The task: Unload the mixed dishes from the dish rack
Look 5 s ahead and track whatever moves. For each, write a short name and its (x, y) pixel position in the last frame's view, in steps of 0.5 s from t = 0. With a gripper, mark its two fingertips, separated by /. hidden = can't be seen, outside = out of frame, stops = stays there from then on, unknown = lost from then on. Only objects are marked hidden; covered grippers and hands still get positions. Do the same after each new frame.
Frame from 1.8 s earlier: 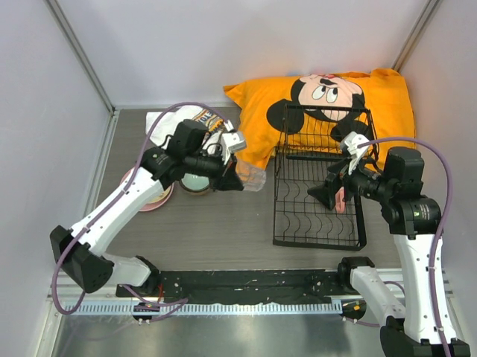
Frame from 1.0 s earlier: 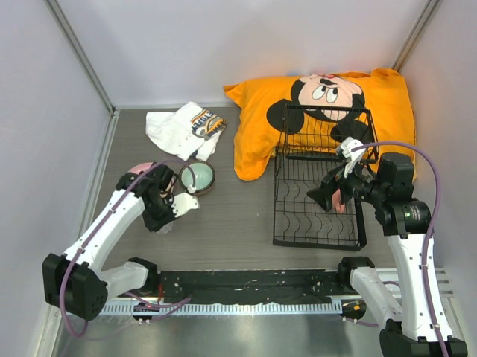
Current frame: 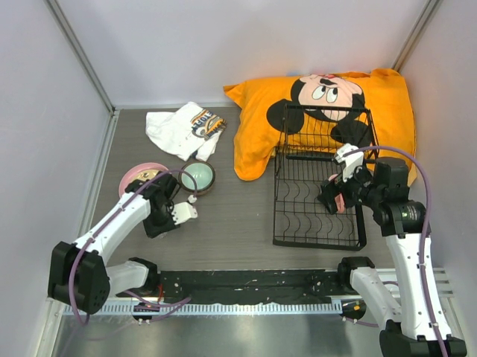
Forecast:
pink mug: (333, 193) (333, 193) (333, 193) (333, 193) (332, 193) (332, 192) (330, 192) (326, 197) (315, 183) (305, 169) (303, 149)
robot's left gripper: (152, 231)/(154, 237) (151, 211)/(159, 237) (155, 198)/(165, 224) (157, 198)/(167, 224) (158, 196)/(169, 222) (158, 197)/(169, 223) (159, 196)/(170, 222) (164, 195)/(176, 220) (189, 177)/(203, 199) (230, 158)/(238, 171) (277, 152)/(281, 160)
robot's right gripper: (319, 196)/(342, 179) (330, 205)/(354, 189) (335, 214)/(353, 201) (334, 212)/(347, 204) (335, 207)/(344, 201) (336, 205)/(344, 200) (338, 203)/(341, 201) (334, 210)/(337, 208) (324, 194)/(327, 192) (312, 185)/(314, 182) (308, 166)/(310, 164)

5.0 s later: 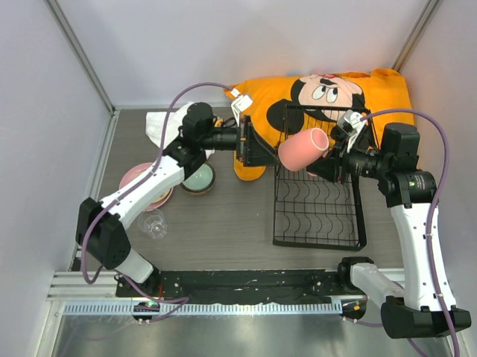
pink mug: (303, 150) (304, 147) (304, 146) (303, 151) (294, 159) (269, 165) (232, 185) (192, 216) (187, 216) (191, 219) (191, 219)
robot's left gripper: (275, 152)/(279, 161) (292, 153)/(293, 156) (292, 159)/(292, 160) (293, 160)/(293, 160) (286, 159)/(286, 160) (264, 162)/(264, 163) (229, 187)/(230, 188) (196, 218)/(197, 219) (195, 219)/(195, 220) (199, 224)/(199, 225) (197, 224)/(199, 228)
robot's right gripper: (308, 167)/(310, 164) (307, 165)/(309, 162) (306, 162)/(308, 160) (296, 174)/(305, 161) (296, 182)/(309, 165) (298, 184)/(313, 165) stops

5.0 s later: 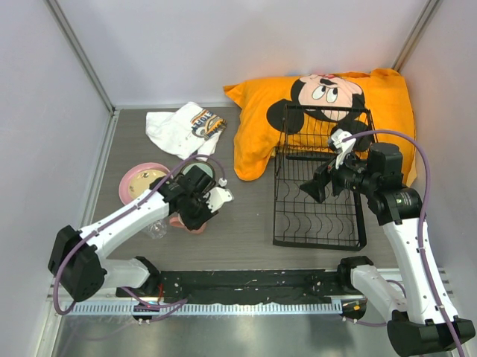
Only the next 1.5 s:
robot's left gripper: (197, 224)/(199, 228) (193, 211)/(204, 232) (186, 166)/(207, 187) (150, 135)/(179, 143)
robot's right gripper: (301, 186)/(318, 168) (304, 183)/(325, 166) (314, 168)/(339, 154) (342, 122)/(377, 119)

